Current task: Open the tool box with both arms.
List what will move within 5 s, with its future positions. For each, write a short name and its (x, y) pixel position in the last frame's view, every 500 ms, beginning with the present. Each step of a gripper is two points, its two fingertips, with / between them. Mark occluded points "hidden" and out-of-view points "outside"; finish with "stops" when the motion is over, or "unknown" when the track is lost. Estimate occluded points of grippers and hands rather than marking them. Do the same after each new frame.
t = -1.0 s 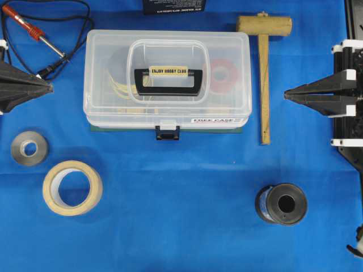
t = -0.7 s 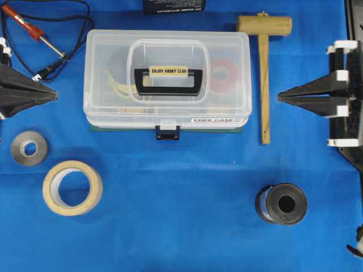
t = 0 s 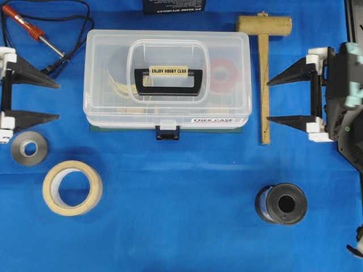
clear plastic tool box: (167, 80) (167, 80) (167, 80) (167, 80) (167, 78) (167, 74) (167, 71) (167, 68) (167, 66) (167, 63) (166, 62)
robot's left gripper: (55, 85)/(53, 121) (65, 74)/(71, 110) (79, 70)/(85, 107) (82, 71)/(87, 108) (79, 66)/(84, 103) (74, 57)/(81, 94) (71, 42)/(80, 78) (68, 29)/(80, 64) (66, 16)/(79, 50) outside/(77, 26) outside/(73, 9)
robot's right gripper: (271, 122)/(273, 81) (259, 112)/(266, 76) (246, 107)/(254, 71) (245, 106)/(253, 70) (246, 102)/(255, 64) (250, 93)/(259, 55) (251, 80)/(262, 43) (251, 67)/(265, 30) (252, 53)/(267, 17) (253, 31)/outside (254, 11)/outside

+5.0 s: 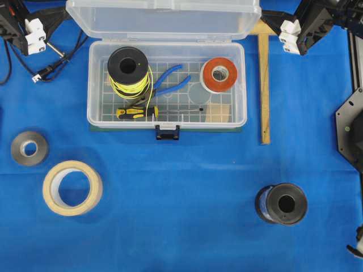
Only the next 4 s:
robot's left gripper: outside/(73, 9) outside outside/(59, 3) (50, 2)/(66, 35) (69, 67)/(70, 109) (54, 76)/(53, 117) (39, 81)/(37, 121) stops
robot's right gripper: (254, 11)/outside outside (289, 0)/outside (276, 25)/outside (259, 106)/(264, 63) (282, 115)/(285, 72) (292, 122)/(294, 82) stops

